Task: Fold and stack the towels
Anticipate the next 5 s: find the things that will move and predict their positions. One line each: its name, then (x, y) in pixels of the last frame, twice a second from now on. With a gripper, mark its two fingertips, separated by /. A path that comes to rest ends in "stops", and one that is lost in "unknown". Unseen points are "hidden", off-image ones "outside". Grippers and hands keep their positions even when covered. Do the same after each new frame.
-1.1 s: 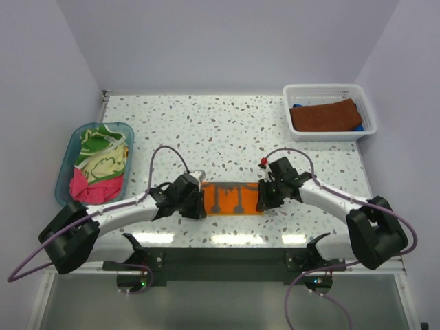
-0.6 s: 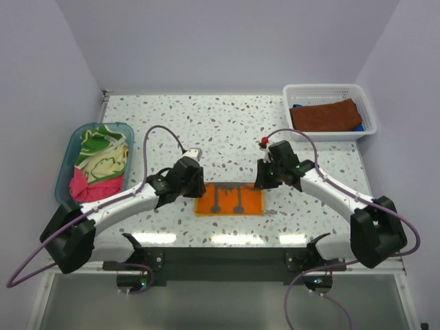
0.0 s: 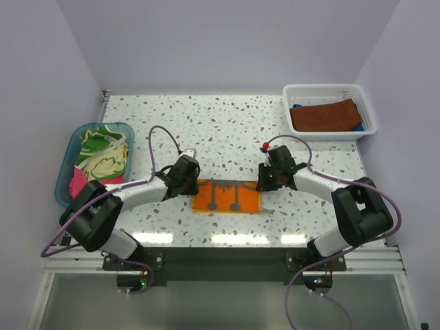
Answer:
orange and grey towel: (226, 197) (220, 195) (220, 194) (221, 193) (218, 192) (216, 191) (219, 192) (222, 188) (246, 157) (287, 116) (310, 113)
robot's left gripper: (192, 188)/(197, 188) (174, 168)/(198, 169) (223, 187)/(242, 201) (242, 201)/(252, 213) (247, 205)/(253, 211) (243, 203)/(243, 203) (245, 198)/(245, 199) (242, 196)/(248, 201) (199, 158)/(223, 161) (143, 156)/(168, 153) (142, 162)/(166, 160)
robot's right gripper: (256, 189)/(259, 189) (253, 170)/(269, 169) (277, 180)/(299, 184) (274, 190)/(296, 195) (272, 191)/(294, 197) (259, 191)/(277, 199) (238, 184)/(252, 194) (241, 193)/(241, 193) (263, 142)/(263, 142) (309, 101)/(309, 101) (334, 103)/(334, 103)

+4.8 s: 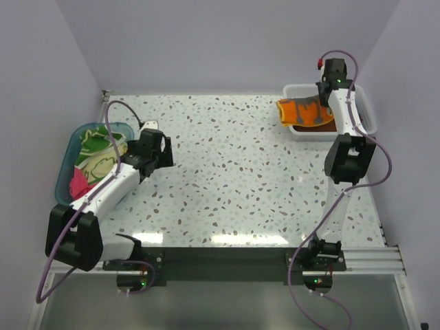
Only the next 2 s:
orange and grey towel: (307, 112) (317, 115) (320, 117) stops
robot's left gripper: (142, 161)/(166, 159) (142, 163)/(166, 161) (142, 162)/(166, 160) (134, 151)/(159, 148) (76, 162)/(105, 150)
robot's right gripper: (330, 105)/(330, 105) (335, 102)/(336, 102) (341, 110)/(354, 108) (348, 105)/(374, 112) (350, 139)/(381, 152)

